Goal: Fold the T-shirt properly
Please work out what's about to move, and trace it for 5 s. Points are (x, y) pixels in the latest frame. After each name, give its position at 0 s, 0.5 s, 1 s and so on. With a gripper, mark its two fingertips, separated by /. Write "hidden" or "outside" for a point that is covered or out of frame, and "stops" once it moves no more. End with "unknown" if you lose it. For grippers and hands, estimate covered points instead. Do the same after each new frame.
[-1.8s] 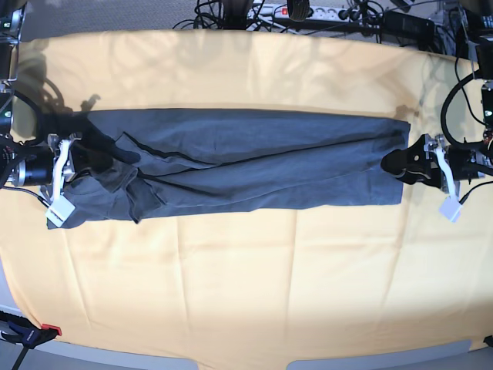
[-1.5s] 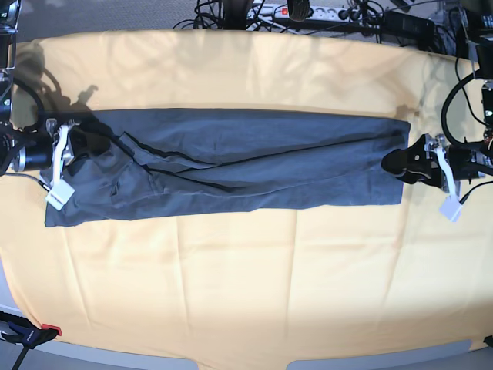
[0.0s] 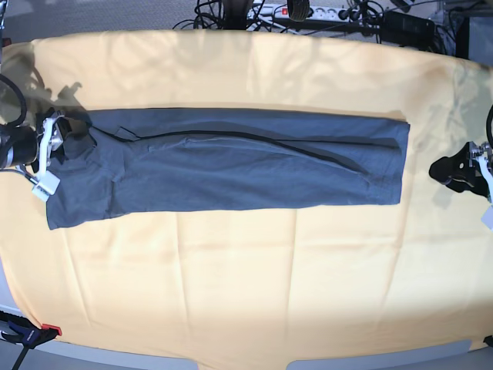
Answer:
dark blue T-shirt: (223, 163) (223, 163) (223, 166) (223, 166) (223, 166) (239, 168) (254, 170) (256, 171) (238, 170) (221, 169) (216, 169)
robot's left gripper: (447, 187)/(432, 178) (466, 213)/(451, 204) (481, 203)/(465, 199) (442, 169)/(422, 170) (383, 164)/(367, 164) (388, 170)/(387, 170) (447, 187)/(446, 187) (400, 206)/(400, 205) (346, 199)/(346, 199) (283, 195)/(279, 190) (280, 200)/(270, 190)
robot's right gripper: (90, 136)/(77, 149) (83, 191)/(83, 191) (106, 167)/(106, 167) (106, 166)/(105, 166) (106, 166)/(106, 166) (111, 178)/(103, 181) (104, 208)/(89, 213) (142, 198)/(127, 203) (155, 195)/(140, 201) stops

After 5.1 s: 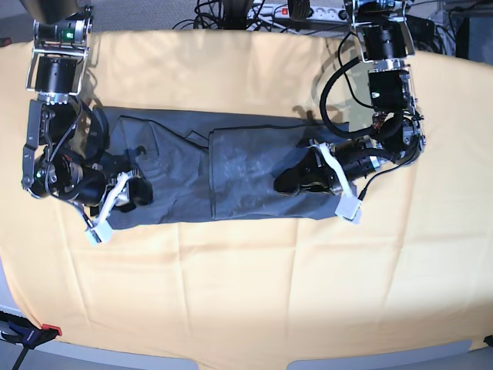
dark blue T-shirt: (216, 169) (216, 169) (216, 169) (216, 169) (216, 169) (198, 181) (195, 186) (224, 176) (252, 166) (258, 164) (257, 165)
robot's left gripper: (280, 192)/(279, 191) (305, 192)/(305, 192) (309, 186)/(309, 186) (309, 186)/(309, 186) (309, 186)/(309, 186) (348, 204)/(343, 203) (353, 179)/(349, 179) (362, 181)/(357, 180) (363, 181)/(359, 180) (363, 183)/(363, 182) (281, 132)/(281, 132)
robot's right gripper: (154, 203)/(139, 208) (144, 223)/(125, 228) (113, 176)/(93, 176) (153, 153)/(138, 156) (154, 163)/(150, 164) (86, 203)/(82, 204) (174, 217)/(171, 220) (269, 184)/(264, 191) (324, 184)/(307, 222) (242, 248)/(242, 249) (230, 240)/(230, 241)

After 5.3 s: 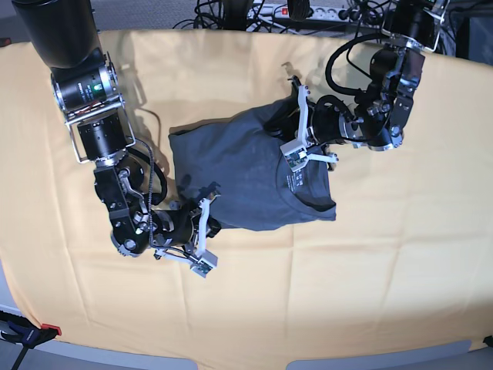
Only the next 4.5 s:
dark blue T-shirt: (256, 166) (254, 183) (258, 181) (262, 180) stops
robot's left gripper: (272, 134)/(272, 133) (314, 190)/(314, 190) (299, 231)/(299, 231) (296, 259)/(296, 259) (292, 206)/(292, 206) (305, 189)/(305, 188) (322, 146)/(322, 146) (361, 54)/(360, 54) outside outside
robot's right gripper: (224, 223)/(223, 224) (213, 192)/(212, 193) (219, 131)/(218, 131) (201, 156)/(200, 157) (223, 146)/(222, 147) (211, 121)/(210, 122) (154, 139)/(153, 140) (88, 56)/(87, 56) outside outside

